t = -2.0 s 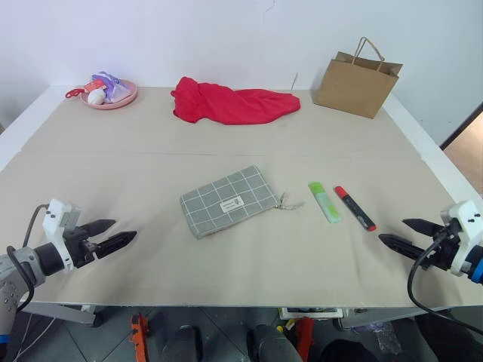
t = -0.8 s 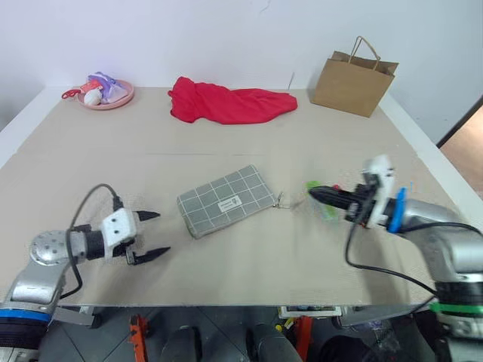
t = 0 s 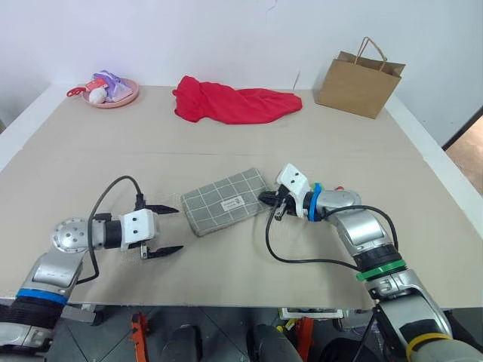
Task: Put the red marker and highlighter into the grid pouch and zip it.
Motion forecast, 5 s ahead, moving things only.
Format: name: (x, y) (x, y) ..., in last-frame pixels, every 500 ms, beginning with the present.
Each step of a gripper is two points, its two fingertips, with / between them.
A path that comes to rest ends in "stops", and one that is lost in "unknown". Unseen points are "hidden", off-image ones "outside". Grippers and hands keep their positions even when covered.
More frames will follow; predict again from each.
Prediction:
gray grid pouch: (229, 201) (228, 202) (227, 202) (226, 202) (226, 201) (224, 200) (226, 190) (226, 179) stops
left gripper: (180, 211)/(183, 247) (193, 207)/(194, 242) (207, 203)/(204, 237) (220, 199)/(215, 233) (220, 199)/(217, 225) (223, 213)/(221, 217) (222, 196)/(222, 202) (221, 185)/(219, 188) (221, 185)/(219, 189) (220, 189)/(218, 193) (220, 190)/(218, 194)
right gripper: (259, 195)/(258, 198) (258, 196)/(257, 199) (257, 197)/(256, 200) (256, 198)/(255, 201) (256, 198)/(255, 201) (256, 198)/(255, 201) (266, 176)/(250, 194) (285, 164)/(268, 181) (277, 164)/(261, 177) (265, 177)/(263, 179) (256, 181)/(254, 183)

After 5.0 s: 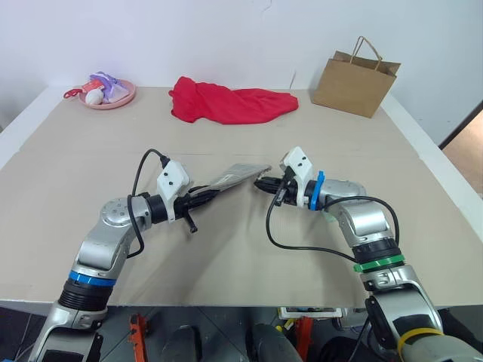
gray grid pouch: (226, 183) (223, 185) (227, 185) (224, 192) (224, 192) (226, 193) (227, 186) (229, 187) (231, 190) (230, 194) (232, 198)
red-capped black marker: hidden hidden hidden (355, 208) (355, 208) (355, 208) (355, 208) (355, 208) (355, 208) (364, 210) (330, 183)
left gripper: (220, 190)/(218, 194) (223, 191)/(221, 195) (223, 197)/(220, 201) (216, 208)/(214, 212) (216, 208)/(214, 212) (217, 208)/(215, 212) (213, 203)/(212, 209) (217, 187)/(216, 191) (219, 192)/(217, 195) (218, 194)/(217, 197) (220, 198)/(219, 201)
right gripper: (256, 181)/(254, 183) (246, 192)/(244, 195) (258, 187)/(255, 189) (252, 204)/(249, 207) (234, 210)/(231, 213) (213, 217)/(211, 221) (226, 195)/(216, 221) (347, 174)/(325, 189) (349, 198)/(338, 206) (358, 202)/(351, 207) (325, 179)/(321, 189)

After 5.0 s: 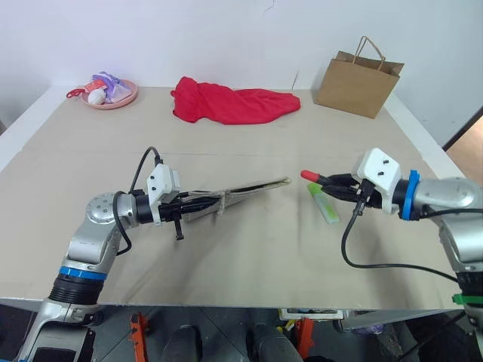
gray grid pouch: (232, 198) (233, 198) (232, 199) (220, 201) (237, 190) (239, 203) (238, 205) (238, 206) (238, 207) (235, 206) (230, 205)
red-capped black marker: (330, 183) (305, 186) (272, 198) hidden (253, 182) (259, 197) (259, 200) (258, 200) (257, 201) hidden hidden
green highlighter: (325, 202) (325, 202) (325, 202) hidden (325, 202) (325, 202) (322, 202) (310, 201) (300, 201) (284, 205) (262, 206)
left gripper: (220, 198)/(219, 201) (223, 200)/(222, 203) (225, 208)/(224, 213) (221, 207)/(220, 213) (224, 198)/(223, 202) (224, 200)/(223, 203) (223, 202)/(222, 205) (224, 203)/(223, 207) (225, 204)/(224, 208) (224, 206)/(223, 210) (222, 208)/(221, 214)
right gripper: (325, 179)/(321, 189) (300, 181)/(298, 192) (262, 195)/(266, 205) (231, 204)/(227, 220) (260, 164)/(256, 206) (316, 170)/(298, 193) (321, 198)/(301, 210) (309, 194)/(299, 210) (297, 194)/(295, 211) (278, 197)/(277, 215) (250, 196)/(251, 216)

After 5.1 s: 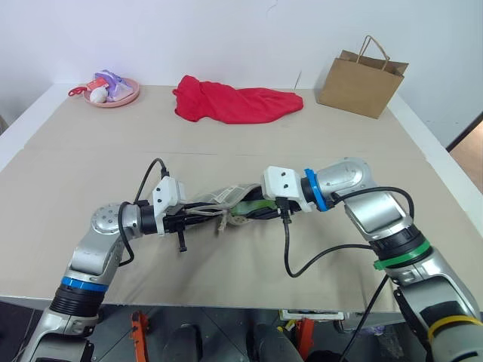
gray grid pouch: (229, 204) (229, 204) (237, 202) (233, 198) (223, 192) (213, 186) (213, 189) (214, 191) (217, 194) (220, 196) (222, 195)
red-capped black marker: hidden hidden (250, 198) (244, 194) (234, 187) (227, 180) (226, 183) (227, 184) (229, 186) hidden hidden
green highlighter: (258, 206) (263, 210) (278, 209) (263, 214) (243, 218) (243, 218) (243, 218) (258, 202) (278, 179) (266, 184) (244, 193)
left gripper: (222, 208)/(220, 214) (223, 208)/(221, 214) (226, 206)/(225, 210) (221, 202)/(220, 206) (212, 195)/(211, 199) (202, 188)/(201, 192) (201, 191)/(201, 195) (202, 192)/(202, 197) (205, 195)/(205, 199) (208, 199)/(207, 204) (209, 204)/(208, 209)
right gripper: (244, 196)/(245, 216) (241, 190)/(238, 218) (263, 180)/(261, 209) (282, 194)/(278, 221) (297, 219)/(294, 244) (264, 204)/(262, 225) (256, 207)/(255, 227) (275, 194)/(274, 209) (299, 173)/(297, 190) (285, 176)/(283, 192) (260, 182)/(261, 198)

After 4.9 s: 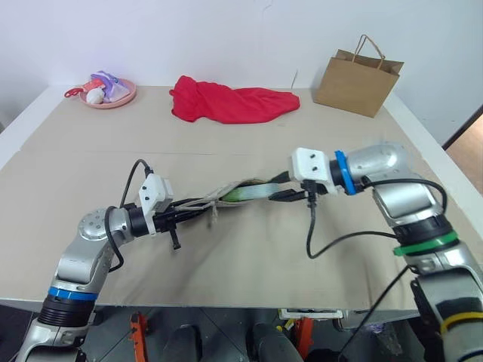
gray grid pouch: (223, 199) (219, 188) (219, 190) (223, 195) (223, 196) (220, 194) (221, 194) (227, 194) (232, 196) (241, 208) (249, 219)
green highlighter: (250, 192) (230, 195) (226, 197) hidden (229, 193) hidden hidden hidden hidden hidden hidden
left gripper: (209, 204)/(208, 209) (209, 203)/(209, 209) (211, 204)/(210, 209) (211, 203)/(211, 208) (210, 202)/(209, 207) (209, 201)/(209, 206) (210, 202)/(208, 206) (213, 202)/(211, 207) (215, 199)/(214, 206) (217, 186)/(221, 204) (218, 173)/(228, 201)
right gripper: (267, 182)/(268, 198) (244, 183)/(245, 200) (246, 174)/(247, 198) (258, 173)/(257, 208) (253, 197)/(249, 225) (226, 199)/(220, 216) (228, 200)/(226, 205) (266, 192)/(264, 196) (294, 184)/(292, 189) (316, 190)/(310, 199) (337, 195)/(327, 209)

